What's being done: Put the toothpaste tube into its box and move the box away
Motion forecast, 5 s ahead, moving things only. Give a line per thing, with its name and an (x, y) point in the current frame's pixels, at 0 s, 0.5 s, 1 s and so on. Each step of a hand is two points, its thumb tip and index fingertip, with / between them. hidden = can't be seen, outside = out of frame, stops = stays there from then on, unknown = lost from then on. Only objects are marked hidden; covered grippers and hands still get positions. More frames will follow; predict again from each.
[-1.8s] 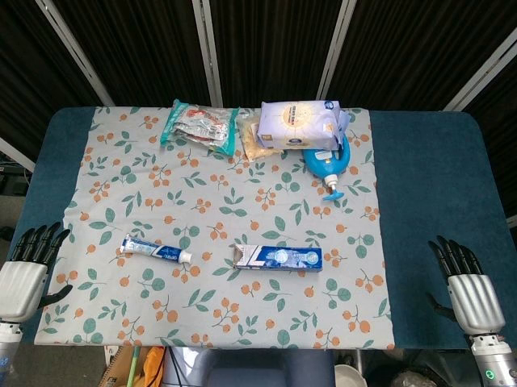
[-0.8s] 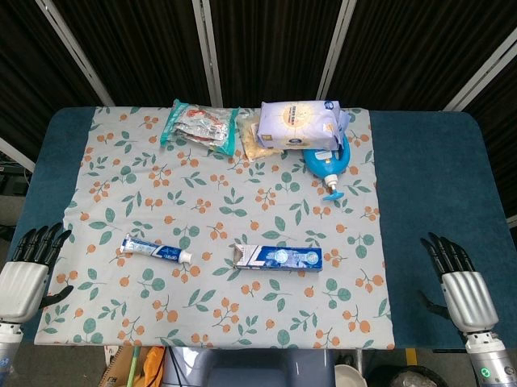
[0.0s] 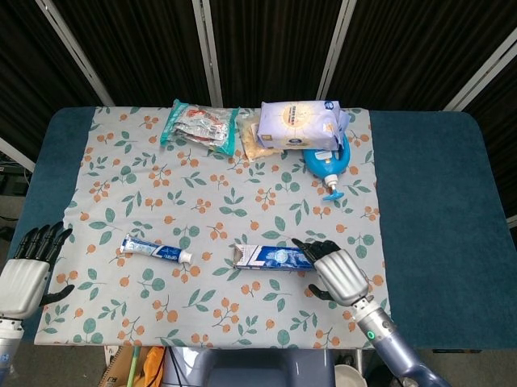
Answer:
blue and white toothpaste tube: (156, 250) (156, 250) (156, 250) (156, 250) (156, 250) (156, 250) (156, 250) (156, 251) (158, 244) (162, 223) (190, 200)
blue and white toothpaste box: (278, 258) (278, 258) (278, 258) (277, 264) (274, 265) (280, 257) (286, 252) stops
left robot hand: (74, 286)/(71, 230) (74, 287)/(72, 231) (74, 288)/(73, 231) (76, 288)/(74, 230) (86, 274)/(85, 217) (121, 252)/(131, 207) (148, 266)/(161, 232) (148, 265)/(159, 241) (146, 255)/(159, 234) (148, 231)/(162, 213) (177, 204)/(193, 188)
right robot hand: (309, 286)/(292, 239) (288, 281)/(271, 238) (287, 278)/(272, 236) (289, 278)/(283, 252) (286, 280)/(280, 253) (294, 275)/(289, 246) (299, 270)/(295, 242) (299, 271)/(295, 243) (302, 269)/(299, 241) (302, 268)/(301, 239) (299, 272)/(299, 242)

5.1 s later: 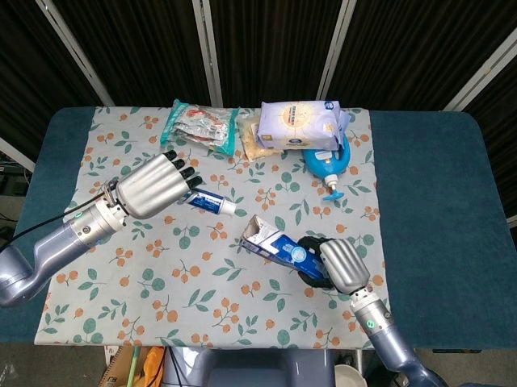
blue and white toothpaste tube: (195, 198) (204, 206) (213, 211) (218, 211) (226, 212) (246, 206) (271, 201) (289, 190) (288, 173) (305, 160) (332, 140)
blue and white toothpaste box: (289, 252) (291, 253) (292, 254) (294, 253) (292, 254) (291, 253) (289, 249) (305, 234) (299, 235) (312, 223) (330, 216)
left robot hand: (182, 201)/(197, 185) (194, 210)/(210, 197) (204, 215)/(221, 203) (209, 214)/(226, 203) (218, 217)/(235, 206) (242, 214)/(263, 202) (271, 214)/(294, 204) (284, 212)/(317, 196) (283, 211)/(315, 192) (278, 205)/(305, 177) (213, 194)/(234, 162)
right robot hand: (299, 273)/(299, 243) (301, 273)/(301, 244) (302, 275)/(303, 244) (304, 274)/(305, 244) (303, 275)/(304, 244) (299, 273)/(304, 241) (291, 268)/(301, 235) (299, 255)/(315, 227) (296, 256)/(313, 228) (309, 249)/(327, 223) (325, 243)/(348, 214)

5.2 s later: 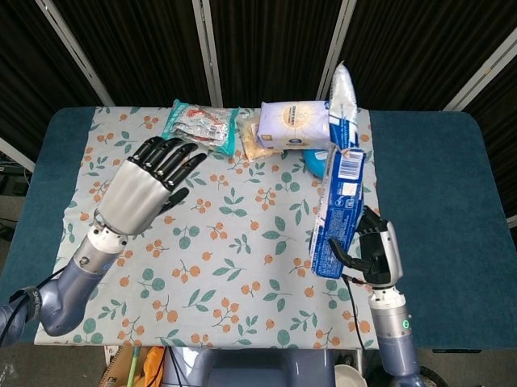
blue and white toothpaste tube: (343, 131) (426, 123) (453, 142) (478, 163) hidden hidden hidden (379, 220) (336, 250) (339, 272) (335, 271)
blue and white toothpaste box: (337, 213) (396, 193) (418, 191) (440, 196) (444, 203) (446, 208) (433, 215) (379, 220) (336, 250) (339, 272) (335, 271)
left robot hand: (187, 190)/(205, 156) (119, 205)/(120, 164) (89, 232)/(86, 191) (85, 253)/(82, 212) (86, 253)/(82, 212) (86, 253)/(81, 212) (86, 253)/(81, 211) (86, 253)/(81, 212) (86, 255)/(82, 214) (87, 258)/(83, 217) (87, 264)/(83, 219)
right robot hand: (331, 240)/(356, 210) (373, 228)/(407, 199) (385, 228)/(412, 194) (396, 231)/(407, 193) (395, 230)/(392, 193) (396, 229)/(394, 191) (386, 224)/(381, 198) (350, 234)/(350, 212) (333, 267)/(338, 235) (351, 291)/(338, 256) (344, 293)/(329, 249)

